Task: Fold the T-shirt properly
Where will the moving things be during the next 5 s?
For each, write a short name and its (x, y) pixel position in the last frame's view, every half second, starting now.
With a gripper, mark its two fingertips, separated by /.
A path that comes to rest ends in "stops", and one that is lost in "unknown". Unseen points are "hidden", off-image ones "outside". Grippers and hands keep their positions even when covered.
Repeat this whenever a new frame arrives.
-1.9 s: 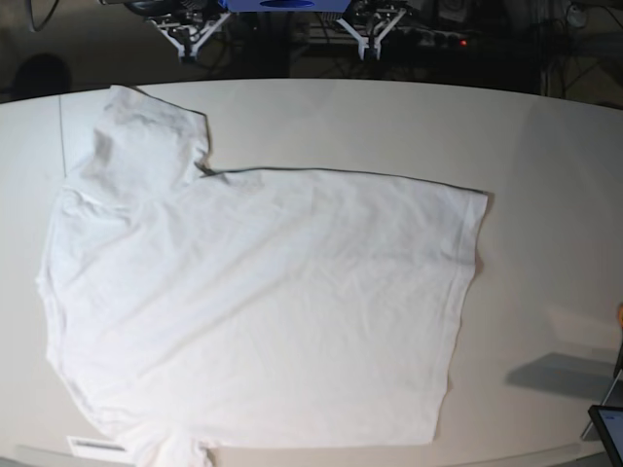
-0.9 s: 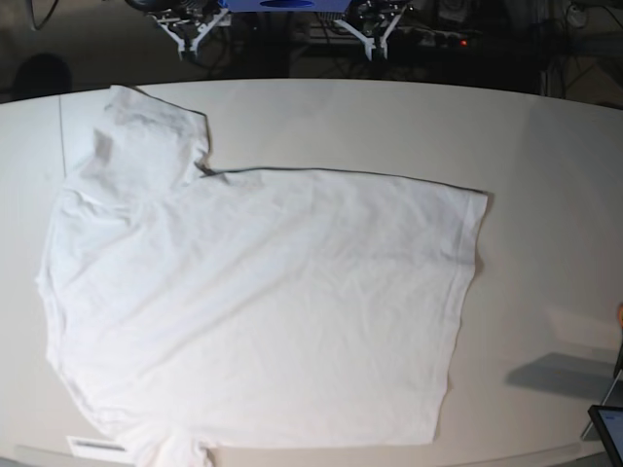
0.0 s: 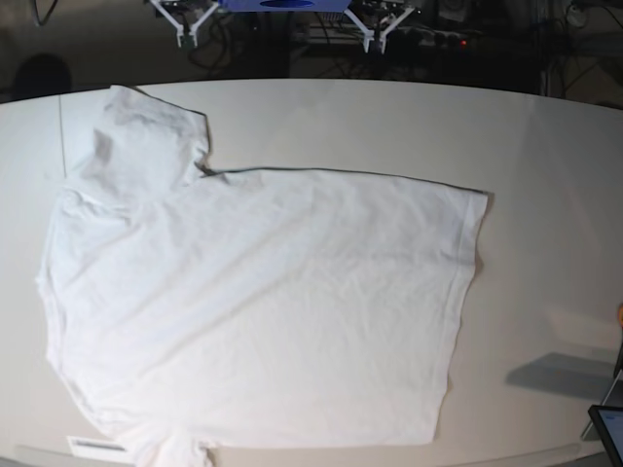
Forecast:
robot's left gripper: (368, 15)/(355, 14) (363, 7)/(363, 7) (400, 15)/(400, 15) (413, 9)/(412, 9) (415, 9)/(415, 9) (486, 58)/(486, 58) (496, 111)/(496, 111) (513, 126)/(498, 127) (538, 132)/(514, 135) (533, 129)/(509, 131) (511, 161)/(483, 163)
robot's right gripper: (217, 11)/(185, 11) (198, 12)/(197, 12) (173, 8)/(172, 8) (122, 18)/(122, 18) (92, 61)/(92, 60) (91, 118)/(90, 118) (102, 133)/(96, 132) (110, 125)/(86, 118) (129, 122)/(105, 117) (132, 122)/(111, 116) (137, 123)/(135, 123)

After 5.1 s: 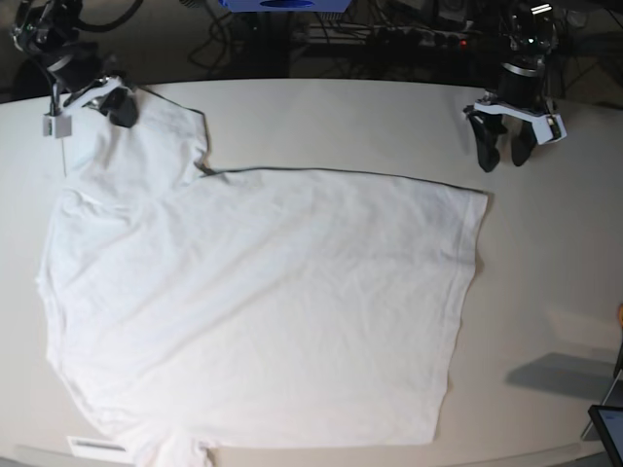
white T-shirt: (247, 294) (247, 294) (247, 294) (254, 291) (271, 285) (289, 279) (294, 292) (293, 310) (293, 314) (293, 318) (294, 321)
robot's left gripper: (509, 159)/(481, 164) (507, 175)/(483, 184) (487, 192)/(467, 203) (462, 209)/(441, 220) (452, 191)/(451, 192) (500, 171)/(499, 171) (501, 178)/(499, 179) (505, 216)/(504, 217) (498, 229)/(497, 230) (506, 248)/(505, 249) (506, 259)/(505, 260)
robot's right gripper: (137, 123)/(135, 123) (137, 124)/(135, 124) (136, 124)/(135, 124) (136, 129)/(134, 128) (132, 129)/(130, 129) (125, 148)/(123, 149) (119, 220)/(117, 221) (120, 259)/(118, 259) (117, 276)/(116, 276) (130, 303)/(129, 303) (127, 300)/(126, 300)

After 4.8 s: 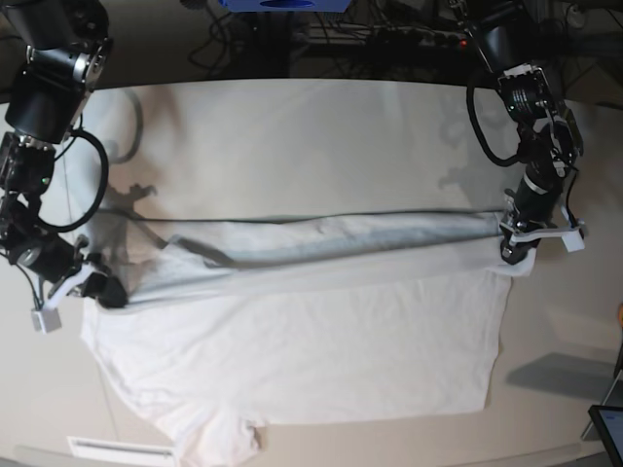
robot's left gripper: (505, 256)/(504, 257) (513, 276)/(512, 277) (549, 265)/(535, 279) (554, 205)/(533, 215) (535, 200)/(526, 203) (536, 201)/(526, 204) (536, 202)/(526, 205) (535, 200)/(526, 203) (535, 200)/(526, 203) (533, 194)/(523, 197) (533, 194)/(523, 197)
robot's right gripper: (125, 301)/(124, 301) (135, 306)/(120, 302) (132, 296)/(111, 297) (162, 273)/(144, 269) (166, 282)/(148, 277) (143, 285)/(126, 279) (155, 284)/(138, 277) (156, 289)/(155, 289) (195, 316)/(195, 316) (218, 345)/(217, 345) (208, 366)/(207, 366)

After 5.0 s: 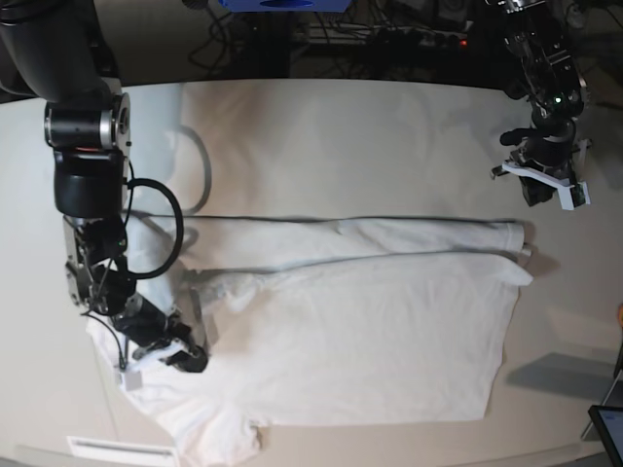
robot's left gripper: (533, 194)/(523, 197) (534, 190)/(525, 193) (532, 192)/(523, 195) (536, 190)/(527, 193) (536, 190)/(527, 193) (536, 190)/(527, 193) (536, 190)/(527, 193) (536, 190)/(527, 193) (534, 194)/(525, 197) (535, 216)/(507, 228) (516, 240)/(493, 255)
robot's right gripper: (208, 366)/(207, 366) (203, 360)/(193, 354) (207, 303)/(196, 296) (227, 291)/(211, 278) (227, 296)/(212, 281) (226, 296)/(219, 288) (227, 317)/(225, 316) (231, 334)/(230, 332) (240, 358)/(228, 344) (202, 337)/(189, 332) (200, 295)/(187, 289)

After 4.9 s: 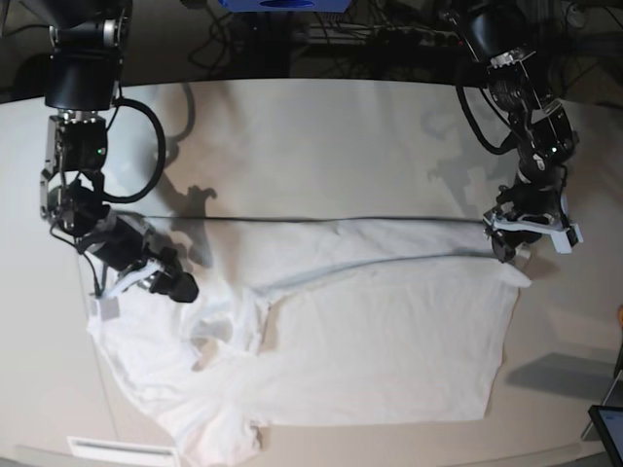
robot's left gripper: (519, 238)/(496, 253) (508, 251)/(487, 268) (476, 278)/(475, 278) (479, 296)/(478, 297) (496, 294)/(496, 295) (505, 288)/(491, 305) (507, 272)/(485, 285) (520, 250)/(498, 262) (511, 236)/(490, 249) (517, 247)/(495, 259) (508, 249)/(487, 263)
robot's right gripper: (199, 297)/(187, 292) (201, 289)/(188, 284) (201, 289)/(189, 283) (201, 279)/(189, 274) (247, 254)/(234, 253) (275, 237)/(261, 239) (300, 261)/(286, 265) (318, 271)/(304, 270) (331, 276)/(318, 274) (341, 279)/(340, 279) (343, 276)/(342, 275)

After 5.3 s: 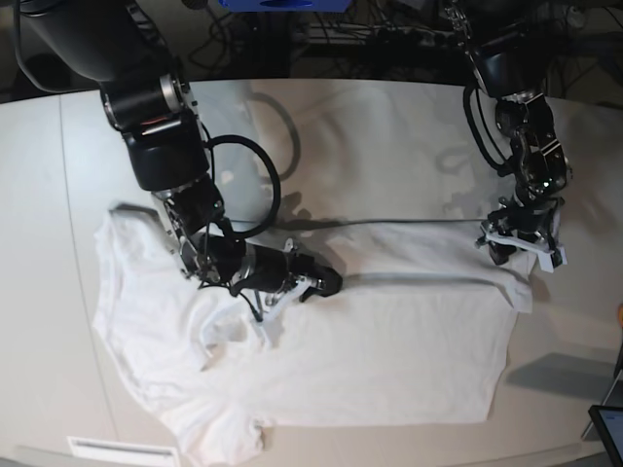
white T-shirt: (299, 323) (299, 323) (299, 323) (299, 323) (299, 323) (299, 323) (299, 323) (303, 312) (310, 286) (312, 272) (312, 270)
robot's left gripper: (514, 244)/(491, 256) (531, 265)/(506, 275) (480, 260)/(451, 260) (510, 260)/(481, 262) (541, 252)/(517, 256) (523, 251)/(493, 254) (519, 257)/(490, 262) (521, 234)/(493, 238) (530, 199)/(500, 200) (537, 186)/(506, 183) (549, 197)/(518, 198)
robot's right gripper: (341, 284)/(340, 284) (297, 304)/(296, 303) (217, 233)/(216, 233) (159, 260)/(158, 260) (171, 259)/(151, 253) (156, 254)/(136, 249) (158, 252)/(138, 251) (157, 242)/(137, 241) (151, 199)/(130, 197) (137, 180)/(116, 177) (140, 221)/(119, 218)

